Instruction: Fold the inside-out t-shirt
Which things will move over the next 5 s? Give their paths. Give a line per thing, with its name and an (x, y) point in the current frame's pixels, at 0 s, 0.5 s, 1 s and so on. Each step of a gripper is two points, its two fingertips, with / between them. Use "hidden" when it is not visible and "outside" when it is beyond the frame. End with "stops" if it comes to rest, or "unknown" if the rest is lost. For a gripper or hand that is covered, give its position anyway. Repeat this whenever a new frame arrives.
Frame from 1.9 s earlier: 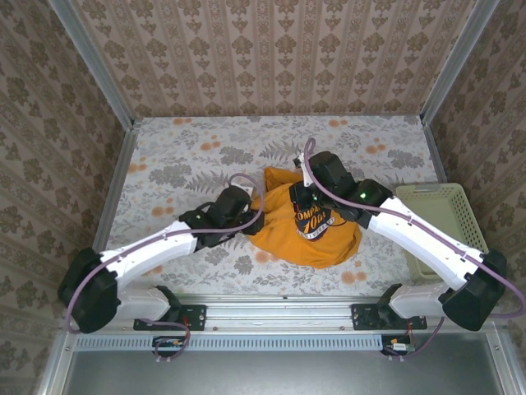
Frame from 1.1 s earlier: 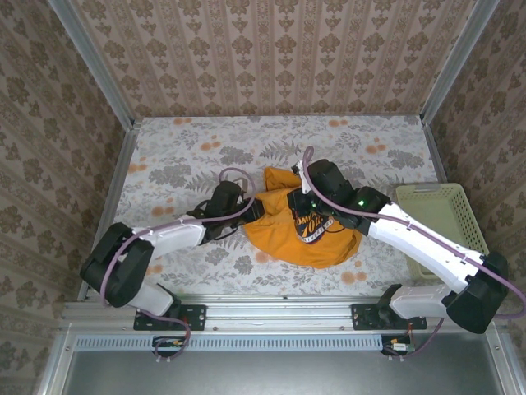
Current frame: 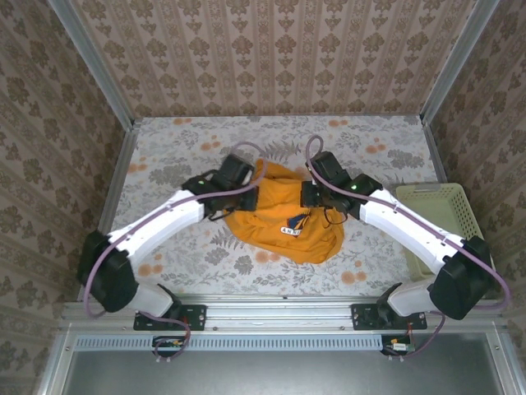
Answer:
robot's left gripper: (252, 199)/(253, 199) (257, 207)/(270, 208) (235, 215)/(249, 214) (250, 212)/(252, 212) (241, 194)/(242, 194) (266, 206)/(266, 206) (262, 206)/(263, 206) (251, 207)/(262, 209) (269, 211)/(279, 210) (277, 211)/(278, 210) (259, 221)/(260, 221)
robot's right gripper: (307, 193)/(308, 193) (314, 197)/(331, 197) (268, 213)/(285, 208) (273, 209)/(274, 208) (295, 222)/(296, 222) (289, 220)/(305, 213) (288, 212)/(296, 208) (285, 202)/(285, 202) (282, 206)/(283, 206) (285, 206)/(286, 206) (288, 204)/(289, 204)

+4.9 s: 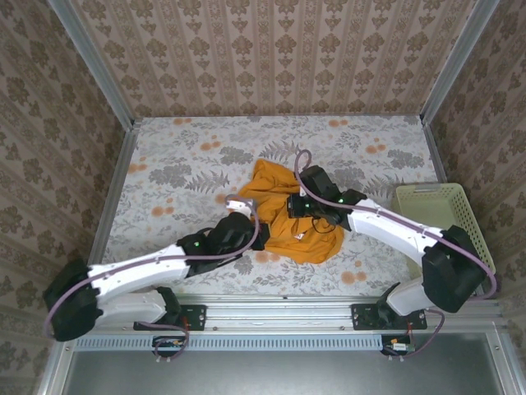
orange t-shirt: (288, 215) (288, 215) (285, 214) (283, 190) (275, 161) (268, 204) (268, 205) (268, 205) (268, 207) (266, 208) (261, 206)
robot's left gripper: (267, 227)/(268, 227) (229, 204)/(230, 204) (213, 206)/(213, 206) (184, 139)/(185, 139) (168, 155)/(169, 155) (158, 217)/(166, 209) (240, 196)/(256, 193) (252, 194)/(267, 190) (259, 180)/(264, 178) (262, 169)/(263, 169) (252, 163)/(252, 163)
robot's right gripper: (290, 204)/(291, 204) (283, 201)/(296, 200) (295, 196)/(314, 196) (309, 133)/(310, 133) (291, 159)/(297, 157) (300, 194)/(319, 192) (312, 189)/(329, 190) (310, 202)/(324, 202) (309, 226)/(314, 225) (295, 195)/(312, 192) (291, 202)/(292, 202)

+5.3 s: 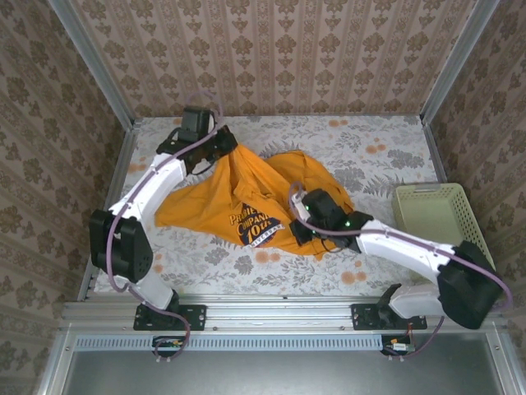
robot's left gripper: (234, 143)/(235, 143) (238, 165)/(249, 160) (245, 207)/(260, 202) (259, 210)/(261, 209) (247, 234)/(247, 234) (249, 235)/(249, 235) (249, 235)/(249, 235) (249, 234)/(249, 234) (249, 232)/(250, 232) (250, 234)/(255, 234) (264, 225)/(279, 228)
robot's right gripper: (292, 225)/(293, 225) (292, 242)/(301, 237) (279, 211)/(295, 207) (285, 211)/(286, 211) (296, 204)/(299, 204) (274, 210)/(285, 207) (271, 212)/(280, 210) (278, 214)/(280, 214) (289, 214)/(290, 214) (302, 226)/(302, 226) (288, 213)/(288, 213)

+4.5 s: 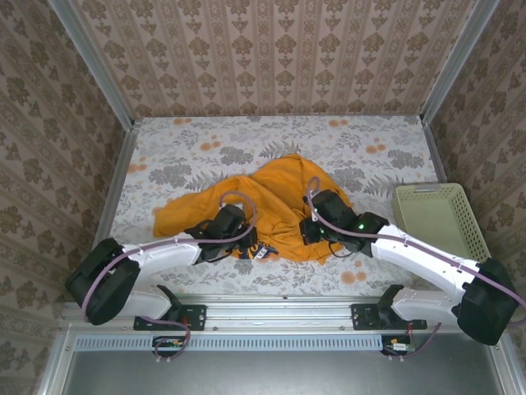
robot's left gripper: (250, 234)/(255, 234) (264, 225)/(279, 228) (270, 227)/(272, 227) (276, 228)/(277, 228) (270, 233)/(270, 233) (268, 239)/(269, 239) (269, 238)/(269, 238) (265, 236)/(266, 236) (259, 228)/(275, 236) (276, 224)/(282, 228) (267, 214)/(267, 214)
robot's right gripper: (302, 227)/(303, 227) (288, 213)/(288, 213) (289, 213)/(289, 213) (296, 191)/(297, 191) (289, 218)/(298, 216) (279, 225)/(287, 223) (277, 225)/(288, 221) (282, 218)/(283, 218) (294, 228)/(294, 228) (288, 227)/(289, 227) (295, 239)/(299, 237)

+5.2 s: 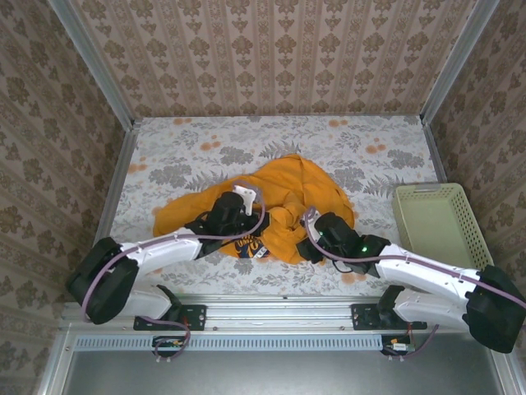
robot's left gripper: (269, 216)/(270, 216) (276, 221)/(277, 221) (276, 220)/(276, 220) (271, 218)/(272, 218) (266, 216)/(278, 221) (277, 218)/(290, 225) (281, 218)/(283, 219) (284, 225)/(284, 225) (284, 225)/(284, 225) (283, 224)/(283, 224) (278, 218)/(279, 218)
robot's right gripper: (298, 245)/(304, 241) (282, 228)/(294, 222) (301, 200)/(301, 200) (305, 203)/(306, 203) (302, 199)/(302, 199) (295, 197)/(295, 196) (304, 192)/(305, 192) (310, 193)/(317, 191) (302, 219)/(316, 217) (307, 210)/(310, 210) (322, 211)/(322, 211)

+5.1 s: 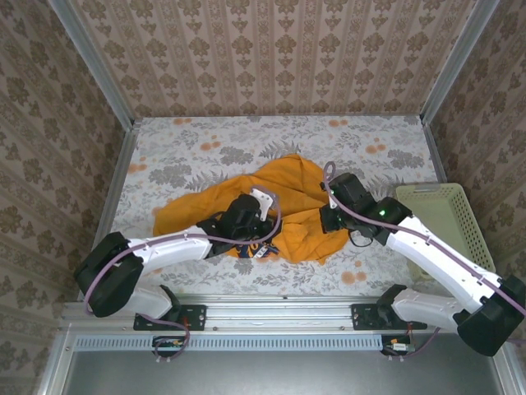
robot's left gripper: (280, 222)/(281, 222) (279, 216)/(291, 225) (289, 211)/(292, 213) (286, 212)/(286, 212) (285, 209)/(285, 209) (284, 209)/(285, 210) (265, 213)/(271, 216) (275, 223)/(281, 228) (280, 222)/(288, 227) (281, 217)/(285, 219) (293, 228)/(293, 229)
robot's right gripper: (325, 213)/(325, 213) (312, 208)/(313, 208) (304, 209)/(304, 209) (312, 205)/(321, 200) (300, 237)/(310, 232) (294, 218)/(295, 217) (300, 213)/(301, 213) (298, 213)/(299, 212) (297, 211)/(298, 210) (299, 209)/(300, 209) (306, 202)/(310, 201)

